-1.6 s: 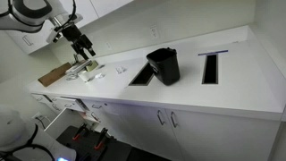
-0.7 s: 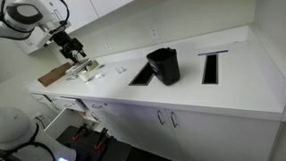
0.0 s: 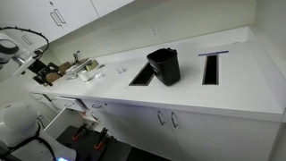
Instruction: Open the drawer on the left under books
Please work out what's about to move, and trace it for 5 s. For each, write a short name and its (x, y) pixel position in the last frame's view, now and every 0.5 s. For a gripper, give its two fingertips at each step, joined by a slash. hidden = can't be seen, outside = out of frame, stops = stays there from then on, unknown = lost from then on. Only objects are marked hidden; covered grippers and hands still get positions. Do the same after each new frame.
gripper: (63, 76)/(53, 85) (58, 81)/(48, 91) (53, 86)/(45, 97) (43, 90)/(41, 102) (42, 89)/(41, 101) (45, 91)/(48, 102) (53, 97)/(57, 107) (55, 97)/(59, 107) (56, 101)/(61, 109) (57, 103)/(62, 110) (60, 102)/(65, 109)

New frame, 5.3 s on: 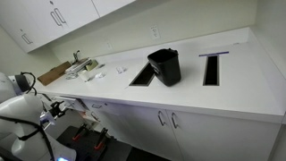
white drawer with wooden interior: (72, 104) (72, 104) (72, 104) (72, 104) (72, 104) (71, 105) (68, 106) (66, 108) (63, 110) stops
gripper: (64, 102)/(68, 109) (65, 102)/(68, 109) (66, 102)/(69, 109) (66, 102)/(69, 107) (68, 104)/(69, 105) (67, 105)/(67, 106) (61, 111)/(61, 112) (54, 116)/(54, 117) (52, 119)/(52, 119) (40, 120)/(42, 125) (36, 121)/(38, 130)

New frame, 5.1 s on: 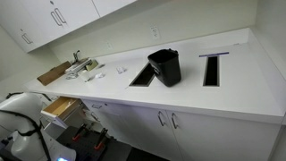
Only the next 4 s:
gripper: (35, 123)/(37, 132) (35, 124)/(36, 133) (29, 129)/(28, 139) (30, 131)/(28, 142) (32, 131)/(29, 142) (28, 130)/(25, 141) (28, 126)/(24, 137) (23, 111)/(19, 120) (23, 90)/(20, 98)

